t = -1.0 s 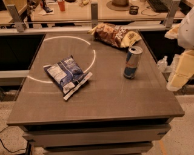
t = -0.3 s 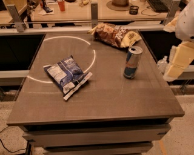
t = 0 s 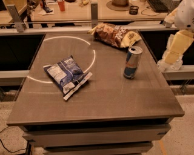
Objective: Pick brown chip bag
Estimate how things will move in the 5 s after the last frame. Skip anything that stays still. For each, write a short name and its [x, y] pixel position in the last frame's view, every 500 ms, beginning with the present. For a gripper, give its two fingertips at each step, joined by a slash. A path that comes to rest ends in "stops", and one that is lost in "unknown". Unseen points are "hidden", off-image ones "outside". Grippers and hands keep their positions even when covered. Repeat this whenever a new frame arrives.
robot gripper: [160, 69]/[164, 22] [162, 52]/[170, 10] [157, 46]/[169, 12] [148, 43]/[164, 20] [142, 44]/[158, 24] [140, 43]/[154, 23] [137, 45]/[149, 24] [129, 47]/[140, 27] [125, 47]/[134, 27] [120, 46]/[129, 27] [115, 46]/[124, 26]

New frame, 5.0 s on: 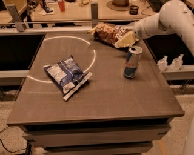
brown chip bag: [115, 35] [115, 35] [114, 35] [113, 34] [112, 34] [112, 34] [112, 34] [112, 34] [112, 34] [112, 29] [112, 25]
robot gripper: [115, 46]/[124, 26] [114, 46]/[123, 26] [115, 45]/[121, 28] [115, 44]/[120, 30] [116, 43]/[119, 33] [116, 42]/[119, 33] [116, 42]/[119, 33] [116, 42]/[119, 33] [116, 42]/[119, 33] [118, 35]/[122, 26] [120, 28]/[124, 19]

